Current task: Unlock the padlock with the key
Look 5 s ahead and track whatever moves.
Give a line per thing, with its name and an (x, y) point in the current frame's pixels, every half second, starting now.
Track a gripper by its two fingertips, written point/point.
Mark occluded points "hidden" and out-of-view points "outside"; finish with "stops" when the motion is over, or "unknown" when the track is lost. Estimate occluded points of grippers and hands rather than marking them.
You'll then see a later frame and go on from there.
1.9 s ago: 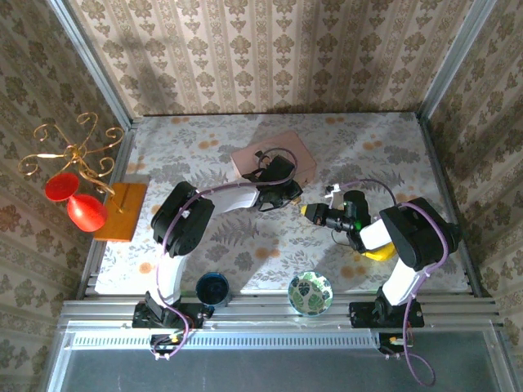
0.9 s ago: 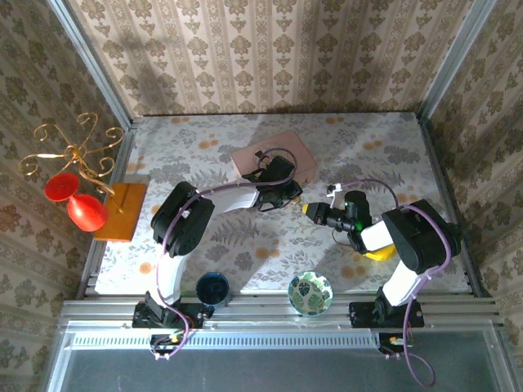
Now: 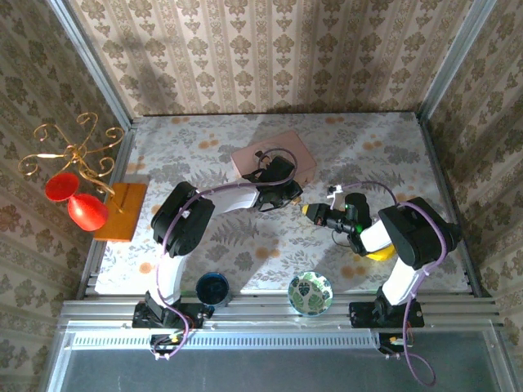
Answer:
pink tin box: (274, 164) (274, 164) (274, 164) (273, 163) (274, 164) (275, 164) (274, 164) (274, 164) (279, 167) (283, 170) (284, 171)
small brass padlock: (295, 198) (295, 198) (295, 198) (295, 198) (296, 198) (297, 198) (297, 198) (296, 198) (301, 202) (304, 207) (306, 209)
small silver key: (298, 205) (298, 205) (298, 205) (299, 204) (300, 204) (301, 204) (301, 204) (300, 204) (304, 208) (307, 213) (309, 215)
robot's left gripper: (293, 197)/(299, 193) (293, 197)/(299, 193) (293, 197)/(299, 193) (293, 196)/(299, 192) (295, 197)/(300, 193) (295, 197)/(300, 193) (295, 197)/(300, 193) (294, 196)/(299, 192) (300, 199)/(305, 195) (303, 205)/(308, 201) (304, 205)/(309, 201)
robot's right gripper: (304, 208)/(304, 208) (303, 208)/(304, 208) (303, 207)/(304, 207) (302, 206)/(302, 206) (305, 203)/(305, 203) (303, 202)/(303, 202) (302, 202)/(302, 202) (301, 201)/(302, 201) (307, 200)/(314, 203) (318, 206)/(328, 209) (319, 216)/(324, 218)

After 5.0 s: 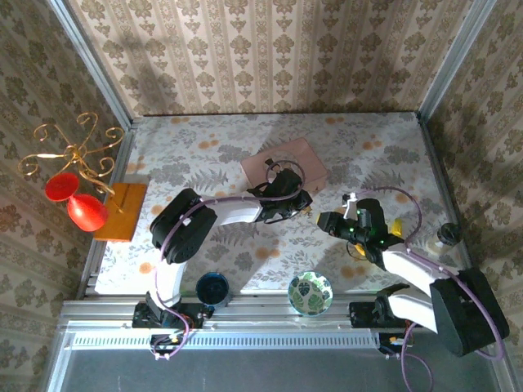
robot's right gripper: (317, 217)/(322, 219) (314, 212)/(318, 213) (310, 208)/(312, 209) (310, 207)/(312, 209) (314, 211)/(317, 213) (313, 208)/(316, 209) (312, 208)/(314, 209) (309, 210)/(312, 212) (310, 210)/(311, 211) (308, 207)/(308, 207) (310, 205)/(310, 206)

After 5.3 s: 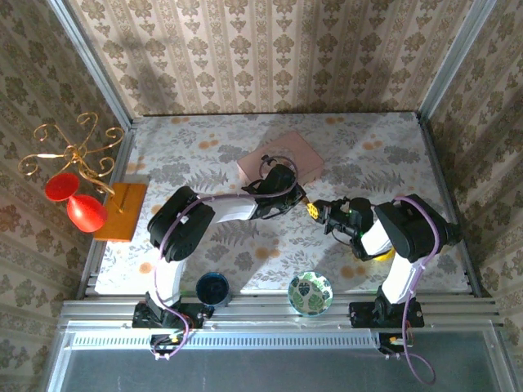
robot's right gripper: (309, 204)/(309, 204) (309, 201)/(308, 213) (323, 185)/(330, 194) (319, 213)/(326, 213) (309, 211)/(315, 208) (310, 214)/(316, 211) (311, 215)/(317, 212) (308, 208)/(313, 206) (311, 211)/(316, 208) (310, 210)/(315, 207) (308, 212)/(312, 210)

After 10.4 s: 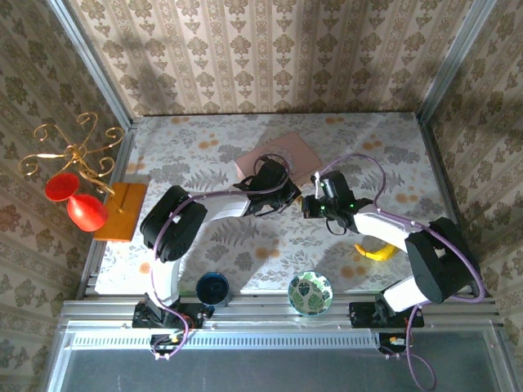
robot's left gripper: (299, 194)/(300, 194) (298, 194)/(299, 194) (295, 193)/(297, 191) (297, 204)/(312, 187) (288, 200)/(306, 183) (276, 182)/(299, 172) (248, 160)/(277, 160) (228, 167)/(256, 169) (228, 170)/(256, 172) stops
robot's right gripper: (304, 204)/(305, 204) (303, 203)/(303, 203) (301, 201)/(301, 201) (306, 203)/(306, 203) (306, 201)/(308, 204) (318, 193)/(323, 197) (315, 185)/(321, 187) (310, 183)/(316, 184) (305, 187)/(310, 188) (300, 188)/(305, 189) (299, 189)/(303, 190)

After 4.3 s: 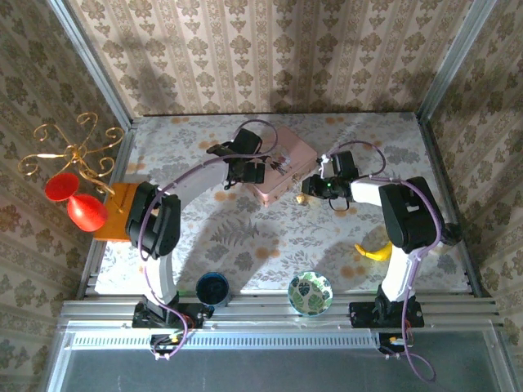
small brass padlock: (301, 198) (298, 198) (298, 198) (296, 198) (294, 197) (295, 196) (296, 196) (297, 195) (297, 192) (297, 189) (297, 185)
small silver key: (306, 204) (303, 205) (302, 205) (299, 205) (294, 204) (293, 204) (293, 203) (294, 201) (293, 198) (293, 194) (292, 191)
robot's right gripper: (302, 188)/(306, 189) (299, 188)/(304, 190) (298, 190)/(302, 191) (295, 190)/(299, 191) (296, 188)/(296, 188) (297, 187)/(297, 188) (298, 187)/(298, 187) (300, 185)/(300, 185) (300, 183)/(300, 183) (302, 180)/(302, 180) (305, 175)/(305, 176)

